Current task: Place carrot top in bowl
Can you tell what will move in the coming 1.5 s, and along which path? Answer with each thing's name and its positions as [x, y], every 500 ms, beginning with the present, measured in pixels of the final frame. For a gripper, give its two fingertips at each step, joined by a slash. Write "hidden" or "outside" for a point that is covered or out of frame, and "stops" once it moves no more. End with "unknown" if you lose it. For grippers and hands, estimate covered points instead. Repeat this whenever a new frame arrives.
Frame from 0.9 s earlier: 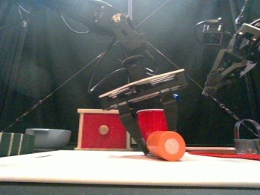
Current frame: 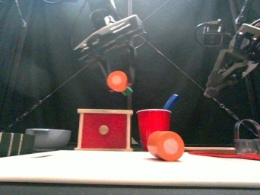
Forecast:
orange carrot top with green stem: [119, 83] [61, 96] [43, 119] [45, 131]
left gripper: [112, 91]/[131, 88] [54, 101]/[69, 103] [35, 123]/[50, 123] [36, 134]/[50, 134]
right gripper: [204, 95]/[208, 97] [205, 94]/[209, 96] [201, 90]/[206, 92] [204, 89]/[208, 92]

